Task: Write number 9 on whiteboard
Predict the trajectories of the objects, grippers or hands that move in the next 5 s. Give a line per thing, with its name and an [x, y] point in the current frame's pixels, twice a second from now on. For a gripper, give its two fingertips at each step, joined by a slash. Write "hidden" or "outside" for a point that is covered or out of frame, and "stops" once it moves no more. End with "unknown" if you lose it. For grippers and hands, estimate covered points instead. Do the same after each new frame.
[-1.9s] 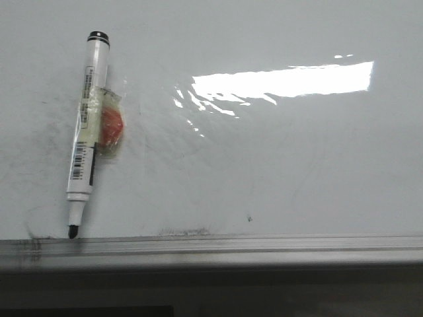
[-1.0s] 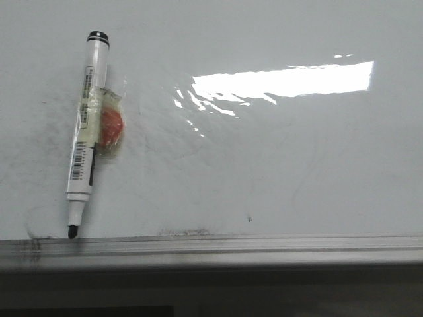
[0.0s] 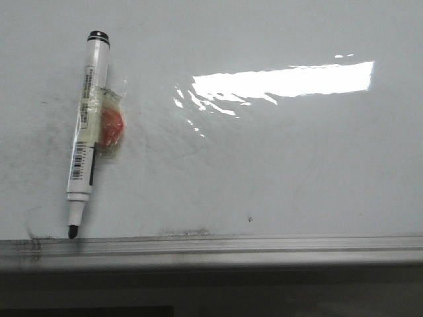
white marker with taped red magnet: [89, 131] [89, 131] [89, 131] [89, 131] [89, 131] [89, 131] [98, 129] [145, 135] [213, 132] [213, 136] [211, 63]
left gripper: outside outside outside outside [47, 130]/[30, 122] [109, 163]/[89, 153] [106, 165]/[85, 156] [143, 185]/[119, 165] [189, 203]/[167, 164] [192, 208]/[171, 160] [129, 112]/[108, 84]
right gripper: outside outside outside outside outside outside outside outside [254, 49]/[302, 54] [227, 96]/[260, 100] outside

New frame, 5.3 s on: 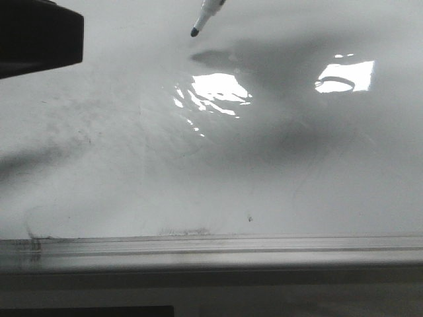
white marker with taped red magnet: [209, 8] [210, 30] [248, 58] [201, 48] [154, 38] [94, 51] [57, 87] [54, 102] stops
left gripper: [82, 40]/[61, 28] [82, 39]/[61, 27] [82, 38]/[61, 26] [100, 57]/[78, 43] [118, 76]/[94, 60] [100, 98]/[77, 88] [67, 123]/[44, 123] [39, 71]/[20, 67] outside outside outside
right gripper: outside outside [253, 13]/[280, 20] outside outside outside [221, 3]/[228, 0] outside outside outside outside

